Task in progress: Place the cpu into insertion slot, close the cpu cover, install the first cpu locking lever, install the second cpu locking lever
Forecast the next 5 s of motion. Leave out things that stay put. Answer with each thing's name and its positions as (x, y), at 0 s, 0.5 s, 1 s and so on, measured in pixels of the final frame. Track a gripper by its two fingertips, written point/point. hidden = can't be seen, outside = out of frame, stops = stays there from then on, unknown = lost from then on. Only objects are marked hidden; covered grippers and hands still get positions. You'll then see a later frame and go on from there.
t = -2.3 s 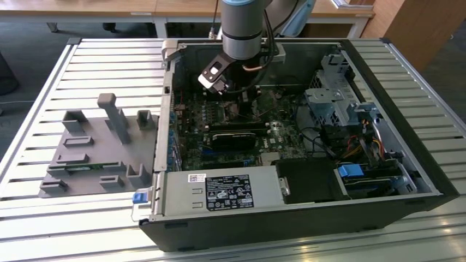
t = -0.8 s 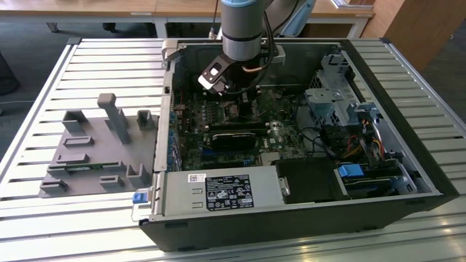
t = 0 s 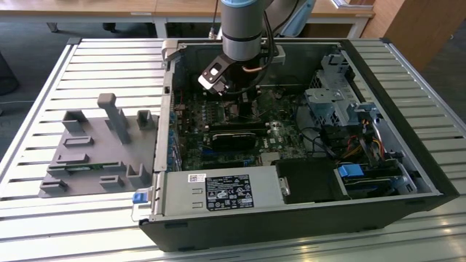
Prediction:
gripper: (241, 123)/(239, 108) (242, 121)/(239, 107) (241, 119)/(239, 107) (241, 116)/(240, 110) (240, 113)/(240, 112) (240, 112)/(240, 112) (240, 112)/(240, 111) (240, 111)/(240, 111) stops

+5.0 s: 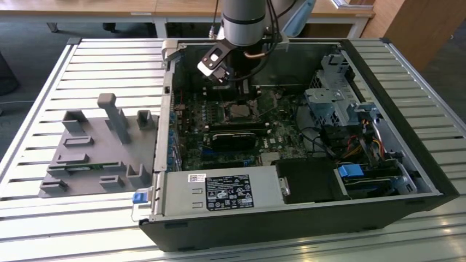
gripper: (241, 108)/(241, 108) (241, 104)/(241, 104) (241, 102)/(241, 101) (242, 104)/(242, 104) (243, 106)/(243, 106) (246, 104)/(246, 104) (246, 102)/(246, 101) (247, 101)/(247, 101) (250, 101)/(250, 101) (253, 101)/(253, 101) (256, 101)/(256, 101)

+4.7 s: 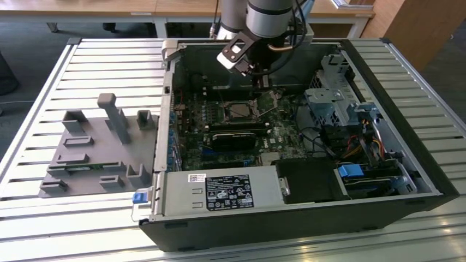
gripper: (254, 101)/(254, 101) (257, 101)/(257, 101) (260, 101)/(260, 101) (263, 101)/(263, 100) (265, 101)/(265, 100) (267, 101)/(267, 100) (269, 101)/(268, 100) (270, 101)/(270, 100) (271, 101)/(271, 100) stops

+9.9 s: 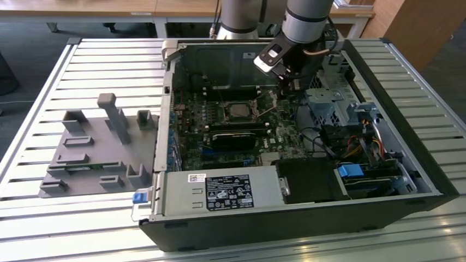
metal CPU socket cover: (267, 103) (265, 102) (264, 101) (263, 100) (261, 100) (260, 100) (258, 99) stops
gripper: (280, 103)/(280, 102) (278, 103)/(278, 102) (276, 103)/(276, 103) (273, 103)/(273, 103) (271, 103)/(271, 103) (268, 103)/(268, 103) (266, 103)/(266, 103) (264, 103)/(264, 103) stops

